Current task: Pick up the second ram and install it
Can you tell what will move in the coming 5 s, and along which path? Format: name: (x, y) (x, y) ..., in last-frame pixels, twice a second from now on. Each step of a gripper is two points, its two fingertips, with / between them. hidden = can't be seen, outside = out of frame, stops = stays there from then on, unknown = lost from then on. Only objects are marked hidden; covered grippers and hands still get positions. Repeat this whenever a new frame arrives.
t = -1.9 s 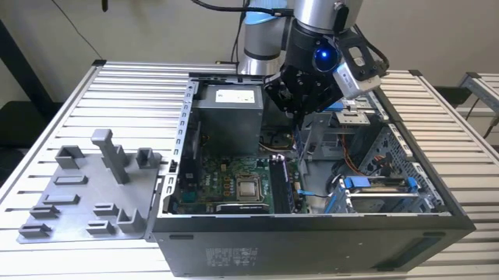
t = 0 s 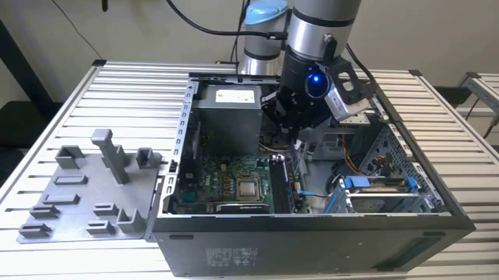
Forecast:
RAM stick: (293, 156) (292, 160) (291, 165) (290, 168) (289, 171) (288, 172) (288, 172) (288, 173) (286, 175) (284, 176) (283, 178)
gripper: (291, 138)/(289, 138) (291, 142)/(288, 142) (290, 148)/(288, 148) (289, 153)/(287, 153) (289, 156)/(286, 156) (288, 157)/(286, 157) (288, 157)/(286, 157) (288, 159)/(286, 159) (286, 162)/(284, 162) (283, 164)/(281, 164) (282, 167)/(280, 167)

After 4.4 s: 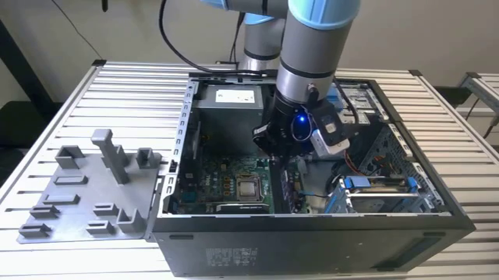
gripper: (283, 164)/(281, 164) (282, 166)/(280, 166) (281, 169)/(279, 169) (281, 169)/(279, 169) (280, 171)/(278, 171) (280, 172)/(278, 172) stops

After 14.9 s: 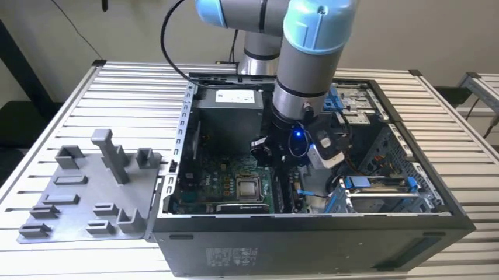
gripper: (284, 173)/(275, 174) (286, 168)/(277, 168) (284, 168)/(279, 168) (281, 168)/(281, 168) (281, 168)/(281, 168) (282, 168)/(281, 168) (281, 168)/(281, 168) (281, 165)/(281, 165) stops

